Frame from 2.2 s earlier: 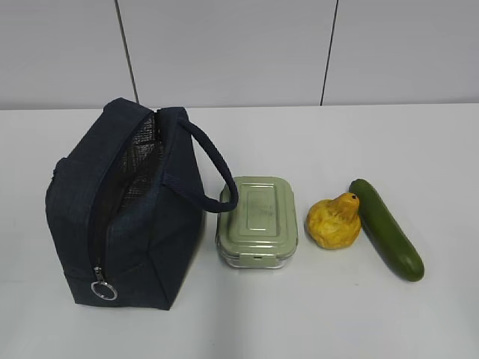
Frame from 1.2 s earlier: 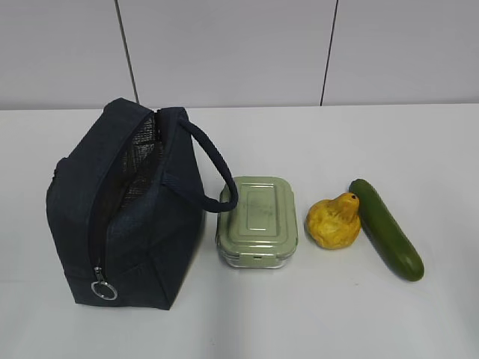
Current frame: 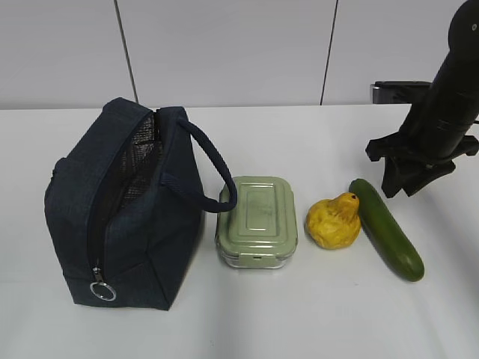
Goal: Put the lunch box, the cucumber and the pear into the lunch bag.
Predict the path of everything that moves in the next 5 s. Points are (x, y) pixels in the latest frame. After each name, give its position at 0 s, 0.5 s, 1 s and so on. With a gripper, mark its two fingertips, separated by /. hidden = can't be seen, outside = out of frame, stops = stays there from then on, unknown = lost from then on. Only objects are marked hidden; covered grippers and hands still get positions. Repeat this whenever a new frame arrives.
green cucumber: (386, 230) (386, 230) (386, 230) (386, 230) (386, 230) (386, 230) (387, 230) (387, 215) (387, 191) (375, 149) (238, 92)
left gripper: outside outside outside (61, 103)/(64, 85) (67, 110)/(71, 92) (66, 113)/(70, 95) (66, 112)/(70, 94) (63, 123)/(69, 106) (62, 141)/(69, 125) (74, 183)/(81, 169) (85, 186)/(92, 173)
right gripper: (388, 197)/(409, 195) (384, 182)/(405, 181) (373, 177)/(393, 178) (382, 187)/(404, 187) (381, 202)/(415, 200) (372, 212)/(412, 209) (366, 220)/(404, 217) (365, 212)/(402, 208) (364, 194)/(399, 189) (351, 151)/(385, 148) (212, 82)/(232, 76)

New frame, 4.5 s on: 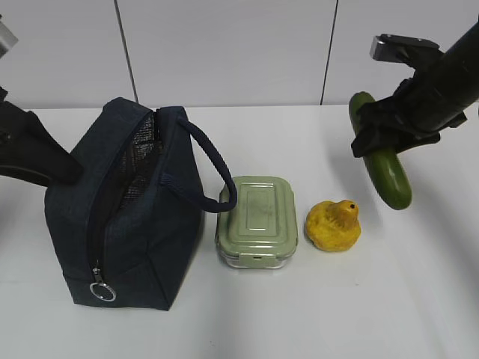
dark blue lunch bag: (126, 206) (131, 203) (136, 202) (137, 199) (140, 196) (138, 195) stops
yellow pear: (333, 226) (333, 226) (333, 226) (333, 226) (333, 226) (333, 226) (333, 226) (333, 226) (333, 226) (333, 226) (283, 205)
green cucumber: (380, 151) (243, 94) (144, 73) (149, 128) (179, 171) (161, 186) (163, 198) (163, 201) (163, 201) (163, 201) hidden
left gripper: (73, 182)/(81, 169) (85, 186)/(92, 173) (90, 182)/(97, 171) (90, 175)/(96, 162) stops
right gripper: (357, 154)/(391, 151) (217, 84)/(238, 79) (117, 60)/(131, 52) (124, 129)/(139, 117) (155, 178)/(174, 166) (150, 175)/(175, 164) (260, 154)/(297, 134) (316, 194)/(353, 169) (329, 212)/(358, 191) (339, 224)/(358, 211) (296, 211)/(307, 195)

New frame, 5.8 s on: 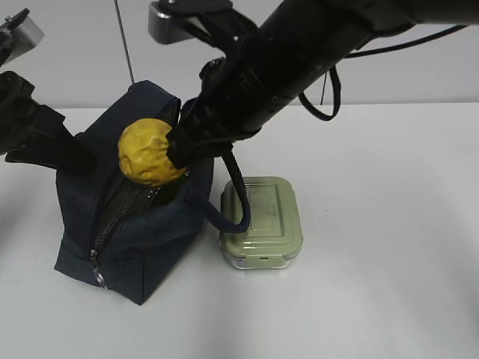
green-lidded lunch box: (260, 222) (260, 222) (260, 222) (260, 222) (260, 222) (257, 222) (257, 219) (263, 176) (261, 69) (225, 62) (171, 117)
yellow pear: (153, 152) (152, 197) (149, 215) (152, 212) stops
right gripper: (174, 163)/(172, 136) (175, 186)/(186, 165) (230, 150)/(268, 146) (283, 184)/(313, 196) (275, 211)/(302, 225) (270, 207)/(297, 222) (273, 212)/(297, 223) (282, 168)/(304, 177) (284, 59)/(305, 71) (250, 48)/(272, 60) (195, 106)/(216, 114)

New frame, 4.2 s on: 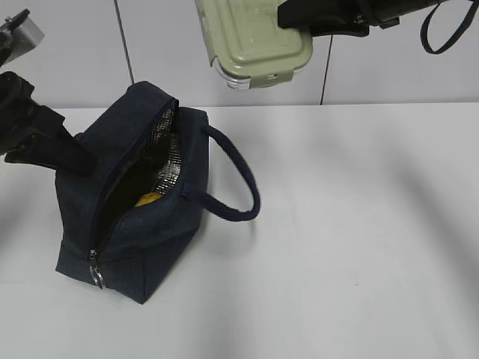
dark blue lunch bag: (132, 194) (134, 195) (137, 196) (141, 195) (141, 193) (136, 192) (135, 191) (135, 191) (151, 184) (167, 178) (207, 183)
green-lidded lunch box: (253, 33) (199, 89) (176, 137) (185, 165) (171, 172) (149, 181) (144, 184) (144, 184) (154, 180) (164, 176) (205, 180)
left gripper: (89, 174)/(96, 160) (89, 174)/(96, 160) (89, 173)/(96, 160) (91, 172)/(98, 159) (95, 174)/(102, 161) (98, 176)/(105, 163) (98, 176)/(105, 163) (98, 176)/(105, 163) (105, 165)/(111, 153) (112, 155)/(118, 143) (160, 151)/(166, 139)
right gripper: (279, 17)/(301, 31) (224, 76)/(245, 86) (198, 126)/(219, 131) (202, 154)/(224, 155) (179, 160)/(201, 161) (144, 170)/(167, 168) (173, 112)/(207, 112) (194, 132)/(228, 131) (209, 140)/(230, 139) (222, 147)/(231, 146) (257, 168)/(266, 166)

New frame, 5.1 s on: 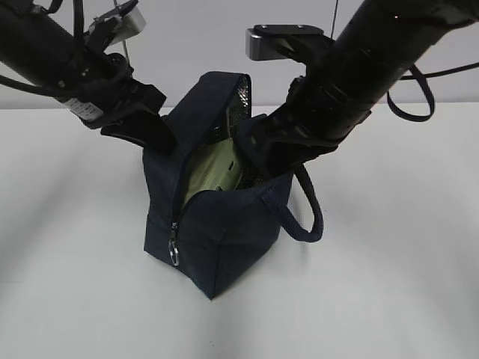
dark blue lunch bag: (217, 185) (221, 191) stops
green-lidded lunch box: (214, 182) (219, 186) stops
left gripper: (169, 152)/(175, 140) (176, 151)/(182, 139) (150, 140)/(155, 125) (96, 119)/(101, 100) (93, 120)/(97, 102) (91, 123)/(95, 104) (91, 130)/(95, 111) (91, 136)/(96, 117) stops
right gripper: (265, 174)/(274, 171) (263, 170)/(272, 168) (287, 163)/(292, 155) (331, 152)/(329, 135) (322, 201)/(319, 185) (310, 253)/(307, 237) (225, 280)/(235, 266) (155, 300)/(177, 286) (160, 294)/(180, 279) (163, 287)/(180, 272) (161, 274)/(171, 269)

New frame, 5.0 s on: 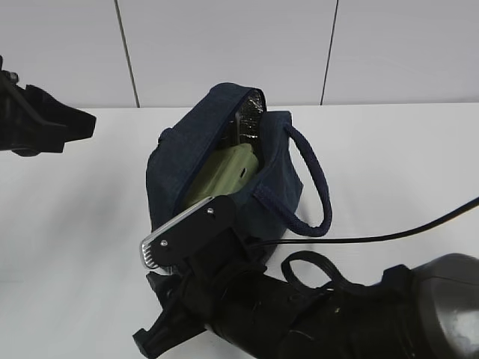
left gripper: (91, 136)/(96, 117) (91, 136)/(96, 117) (91, 136)/(96, 117) (98, 155)/(104, 138) (120, 175)/(118, 155) (142, 180)/(131, 161) (163, 203)/(155, 185) (162, 205)/(159, 191) (162, 207)/(163, 196) (159, 219)/(162, 209) (158, 225)/(162, 215)
right gripper: (161, 274)/(171, 269) (166, 268)/(174, 263) (168, 248)/(175, 245) (163, 199)/(170, 196) (159, 159)/(166, 156) (159, 156)/(165, 153) (159, 156)/(165, 153) (186, 127)/(192, 123) (213, 97)/(219, 92) (252, 80)/(256, 72) (280, 105)/(283, 99)

